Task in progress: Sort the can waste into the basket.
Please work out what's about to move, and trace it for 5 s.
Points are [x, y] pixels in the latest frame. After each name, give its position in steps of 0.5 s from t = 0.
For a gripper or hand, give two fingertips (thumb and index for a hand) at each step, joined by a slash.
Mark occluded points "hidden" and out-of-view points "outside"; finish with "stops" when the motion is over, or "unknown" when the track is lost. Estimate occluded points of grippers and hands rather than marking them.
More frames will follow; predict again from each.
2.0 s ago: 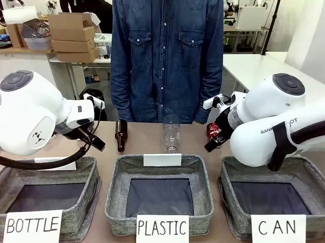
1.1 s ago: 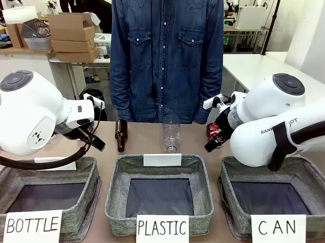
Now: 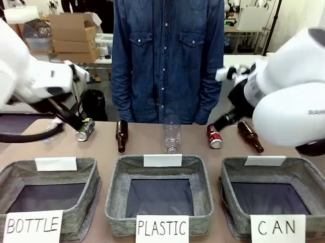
brown glass bottle: [250, 135] [250, 135] [250, 135] [250, 135] [250, 135] [250, 135] [250, 135] [213, 104] [180, 79] [150, 61] [120, 42]
hand on the right: outside outside outside outside [192, 127]/[196, 132] [215, 127]/[222, 131] [238, 128]/[249, 130] [204, 97]/[208, 108] [184, 83]/[183, 98] [183, 97]/[184, 107] [183, 111]/[186, 117]
robot's left gripper: [80, 131]/[62, 116] [74, 123]/[56, 107] [58, 115]/[56, 107] [16, 79]/[35, 97] [37, 66]/[52, 91] [25, 63]/[43, 88] [44, 79]/[46, 96] [81, 98]/[65, 101] [81, 103]/[64, 105] [75, 102]/[64, 105] [4, 100]/[10, 106]
robot's right gripper: [235, 118]/[215, 128] [240, 104]/[219, 116] [255, 96]/[238, 88] [279, 91]/[281, 60] [237, 127]/[229, 103] [243, 126]/[237, 99] stops

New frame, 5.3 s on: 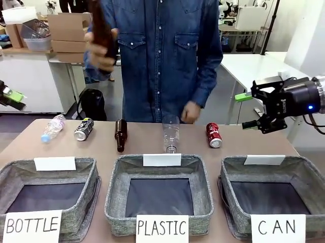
brown glass bottle: [103, 31] [74, 105] [45, 180] [38, 195] [35, 196] stops
brown glass bottle: [121, 135] [121, 135] [121, 135] [121, 135] [121, 135] [121, 135] [121, 135] [121, 135] [121, 135] [136, 66] [144, 29]
black Pepsi can: [84, 129] [84, 129] [84, 129] [84, 129] [84, 129] [84, 129] [84, 129] [84, 129] [84, 129] [82, 126] [69, 114]
hand on the left: [115, 31]/[106, 51] [93, 87]/[76, 103] [70, 143]/[46, 155] outside outside outside [131, 121]/[125, 124] [133, 120]/[124, 124] [129, 134]/[121, 136] [133, 68]/[137, 68] [134, 32]/[144, 31]
robot's left gripper: [16, 99]/[19, 107] outside outside outside [35, 75]/[28, 85] [91, 100]/[73, 104] [89, 115]/[71, 116] [92, 131]/[74, 132] [85, 131]/[83, 131] [86, 130]/[83, 130] [74, 112]/[67, 114]

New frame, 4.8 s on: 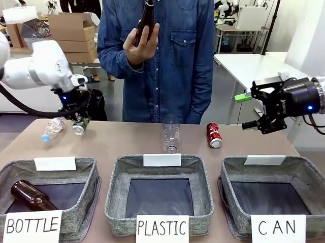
brown glass bottle: [145, 25] [131, 54] [70, 166] [57, 188] [51, 189] stops
black Pepsi can: [81, 124] [56, 103] hidden hidden hidden hidden hidden [136, 109] [129, 109] [155, 108] [245, 133]
hand on the left: [135, 29]/[147, 27] [123, 53]/[130, 57] [77, 151]/[72, 169] [69, 173]/[67, 185] [85, 149]/[81, 156] [131, 104]/[131, 109] outside outside outside outside [70, 119]/[53, 119]
robot's left gripper: [84, 124]/[77, 125] [51, 103]/[45, 105] outside outside outside outside [62, 106]/[61, 105] [116, 120]/[121, 114] [128, 116]/[134, 111] [157, 106]/[161, 99] [247, 143]/[252, 134]
robot's right gripper: [242, 126]/[235, 100] [242, 126]/[235, 100] [242, 126]/[235, 100] [242, 126]/[235, 100] [242, 126]/[235, 100] [242, 126]/[235, 100] [255, 118]/[250, 90] outside outside outside outside

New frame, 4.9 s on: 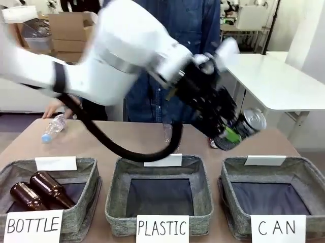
black Pepsi can: [240, 130] [264, 145] [269, 159] [273, 178] [275, 204] [275, 210] stops
small water bottle with blue cap: [54, 128] [75, 126] [128, 82] [159, 55] hidden [156, 66] [158, 87] [160, 122] [164, 174] [163, 198] [161, 198]
hand on the left: [66, 117]/[49, 117] [85, 123]/[68, 127] [128, 77]/[125, 86] [156, 53]/[160, 65] [158, 64]/[162, 73] [155, 60]/[158, 71] [158, 78]/[155, 93] [165, 114]/[154, 132] [171, 166]/[160, 182] [171, 174]/[160, 185] [151, 132]/[146, 138]
robot's left gripper: [241, 139]/[246, 129] [262, 151]/[265, 143] [276, 160]/[278, 152] [276, 161]/[281, 149] [280, 171]/[288, 155] [242, 159]/[240, 138] [132, 136]/[128, 122] [20, 79]/[31, 97] [16, 69]/[28, 90] [14, 70]/[25, 91] [13, 71]/[25, 92]
robot's right gripper: outside outside outside outside outside outside [318, 105]/[315, 68] [254, 100]/[247, 63] [240, 98]/[235, 61] stops

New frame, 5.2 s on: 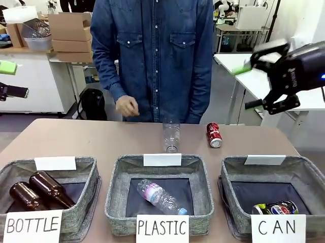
small water bottle with blue cap: [161, 197] [161, 197] [161, 197] [161, 197] [161, 197] [161, 197] [161, 197] [161, 197] [153, 200] [147, 203] [146, 203]
large clear plastic bottle: [171, 134] [171, 133] [172, 133] [172, 133] [172, 132] [173, 132] [169, 66] [174, 86] [173, 149] [170, 191] [167, 191]
hand on the right: outside outside outside outside outside [162, 117]/[180, 134] [178, 56]/[162, 76] [178, 68]/[184, 93] [170, 134]/[192, 155] [168, 168]/[192, 183] [177, 141]/[188, 149]
robot's right gripper: [243, 107]/[231, 76] [255, 112]/[231, 99] [255, 112]/[231, 99] [259, 112]/[235, 101] [258, 121]/[235, 111] [255, 122]/[235, 112] [262, 116]/[242, 104] [272, 119]/[253, 104] [262, 120]/[243, 107] [289, 124]/[268, 109] [267, 125]/[246, 112]

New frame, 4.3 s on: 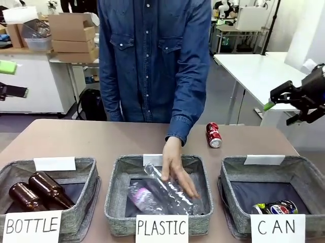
red soda can: [214, 135] [214, 135] [214, 135] [214, 135] [214, 135] [216, 136] [215, 136] [218, 133] [233, 124] [264, 143] [279, 158]
hand on the right: [165, 179]/[193, 196] [174, 152]/[190, 162] [183, 124]/[186, 128] [181, 125]/[184, 130] [183, 126]/[186, 130] outside outside outside outside outside outside
robot's right gripper: [284, 124]/[264, 109] [281, 126]/[260, 112] [245, 127]/[224, 118] [232, 134]/[213, 131] [224, 138]/[206, 136] [216, 139]/[214, 139] [215, 139]/[212, 139] [219, 139]/[210, 138] [235, 123]/[224, 120] [274, 152]/[265, 153] [287, 166]/[280, 168]

